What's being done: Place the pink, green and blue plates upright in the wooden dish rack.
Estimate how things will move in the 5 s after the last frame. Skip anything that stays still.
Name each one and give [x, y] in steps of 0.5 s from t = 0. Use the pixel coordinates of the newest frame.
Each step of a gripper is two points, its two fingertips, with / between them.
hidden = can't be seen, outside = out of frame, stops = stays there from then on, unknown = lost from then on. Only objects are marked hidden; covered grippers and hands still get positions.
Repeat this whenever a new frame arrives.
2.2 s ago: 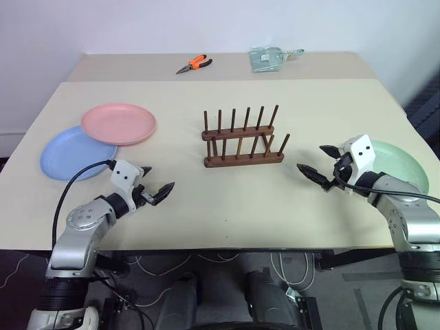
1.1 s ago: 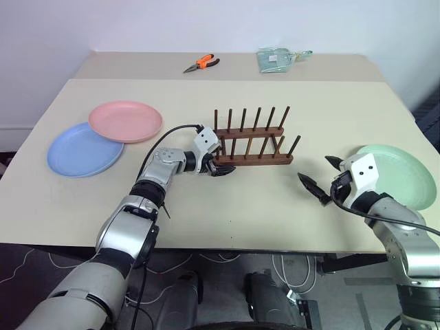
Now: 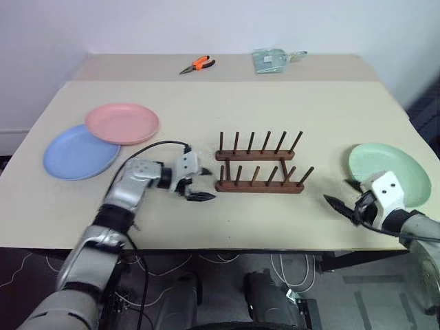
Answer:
wooden dish rack: [259, 167] [259, 159] [261, 153] stops
pink plate: [122, 124] [124, 125] [129, 125] [132, 121] [132, 120] [148, 81] [223, 54] [277, 62] [301, 77] [320, 92] [317, 105]
green plate: [390, 175] [388, 176] [390, 180] [396, 183] [396, 184] [394, 181] stops
blue plate: [82, 151] [84, 152] [89, 150] [92, 146] [91, 145] [89, 146] stops
left gripper: [213, 173]/[217, 197] [218, 182]/[220, 190] [213, 167]/[217, 172] [142, 140]/[150, 145] [105, 126]/[112, 130] [123, 92]/[126, 95] [187, 61]/[190, 63] [217, 79]/[224, 87] [206, 116]/[218, 134] [198, 151]/[214, 176] [205, 156]/[220, 181]
right gripper: [344, 180]/[323, 195] [300, 185]/[294, 191] [285, 170]/[279, 177] [276, 158]/[264, 179] [271, 152]/[255, 180] [272, 129]/[253, 161] [261, 100]/[247, 128] [269, 94]/[261, 113] [296, 99]/[289, 109] [318, 105]/[312, 108] [341, 134]/[336, 138]

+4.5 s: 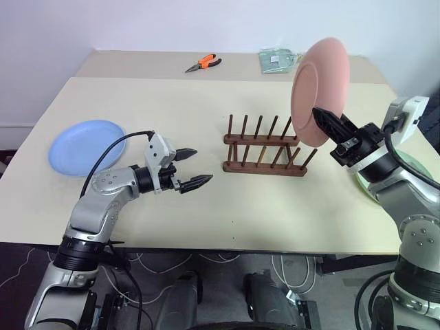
pink plate: [320, 92] [317, 105] [315, 118] [313, 127] [311, 126] [315, 128] [313, 128] [311, 127] [312, 128] [314, 128] [310, 127]
green plate: [393, 179] [395, 179] [397, 179] [406, 162] [409, 84] [297, 67] [287, 96] [277, 125] [278, 125] [279, 126] [276, 125]
blue plate: [87, 148] [88, 148] [89, 148] [89, 148] [87, 149] [89, 147] [88, 147] [87, 148] [97, 141] [111, 132] [167, 103]
left gripper: [198, 151]/[214, 176] [205, 156]/[220, 181] [213, 160]/[227, 187] [216, 162]/[230, 189] [204, 154]/[220, 178] [192, 147]/[210, 170] [186, 146]/[204, 167] [179, 145]/[198, 164] [126, 137]/[142, 148] [95, 137]/[102, 142] [126, 104]/[130, 106]
right gripper: [318, 105]/[312, 108] [341, 134]/[336, 138] [364, 164]/[360, 168] [387, 173]/[383, 178] [388, 102]/[382, 105] [300, 66]/[294, 67] [310, 66]/[291, 75] [320, 66]/[288, 82] [289, 75]/[259, 104] [244, 105]/[224, 141] [209, 116]/[201, 153]

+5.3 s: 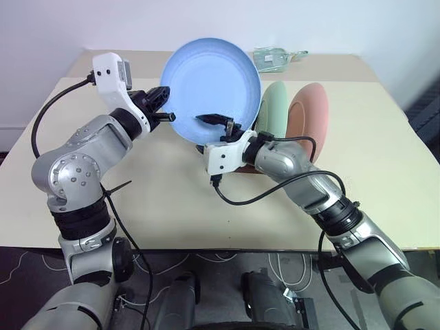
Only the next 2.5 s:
blue plate: [210, 92] [206, 85] [219, 52] [230, 92] [239, 124] [243, 123]
left gripper: [166, 87]/[170, 89] [107, 56]/[135, 45] [115, 135]/[146, 131] [145, 139]/[170, 145] [169, 142]/[190, 157] [161, 141]/[181, 155]
right gripper: [195, 117]/[195, 146] [197, 128]/[199, 135] [214, 50]/[207, 52] [228, 74]/[220, 74] [246, 91]/[227, 86] [292, 25]/[256, 45]

